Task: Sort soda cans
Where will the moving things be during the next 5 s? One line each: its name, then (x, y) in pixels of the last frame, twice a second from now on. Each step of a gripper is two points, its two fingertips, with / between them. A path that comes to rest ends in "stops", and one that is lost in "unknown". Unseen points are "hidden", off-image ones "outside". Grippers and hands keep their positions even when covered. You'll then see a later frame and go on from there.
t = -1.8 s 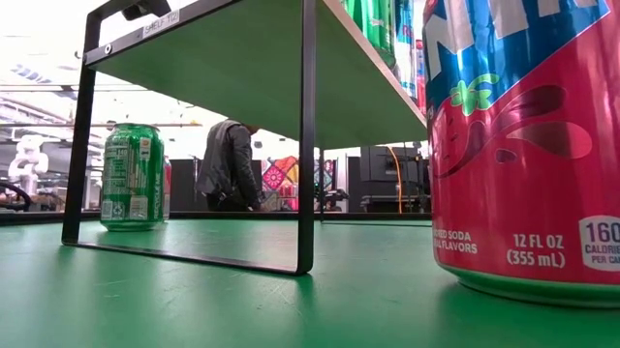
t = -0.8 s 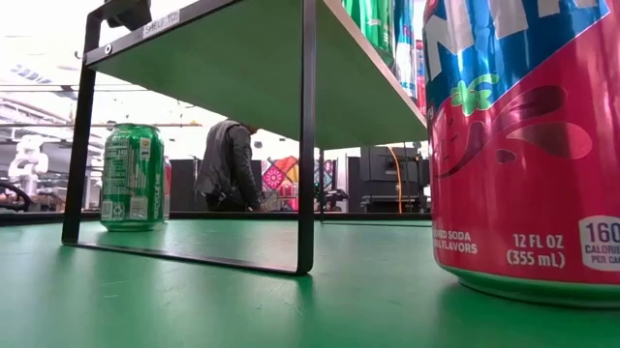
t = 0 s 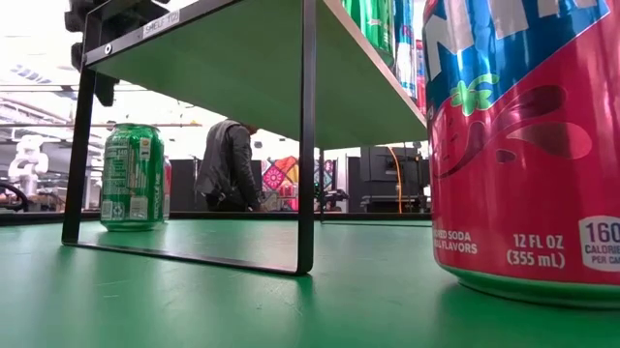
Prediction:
green soda can: (133, 178) (133, 178) (133, 178) (133, 177) (130, 120) (141, 61) (177, 19) hidden hidden hidden hidden
black robot gripper: (108, 105)/(95, 104) (131, 120)/(116, 118) (142, 140)/(125, 139) (148, 155)/(131, 154) (139, 96)/(125, 99) (133, 51)/(120, 58) outside outside outside outside outside

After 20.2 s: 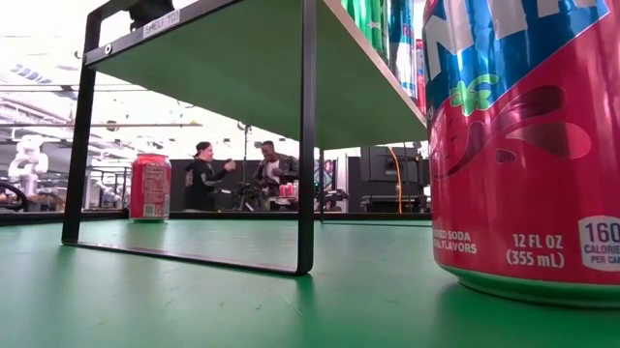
black robot gripper: outside outside (177, 80)/(214, 70) (150, 114)/(185, 104) (145, 140)/(174, 134) (143, 157)/(171, 155) (139, 168)/(166, 169) (139, 146)/(164, 149) (143, 80)/(170, 78) outside outside

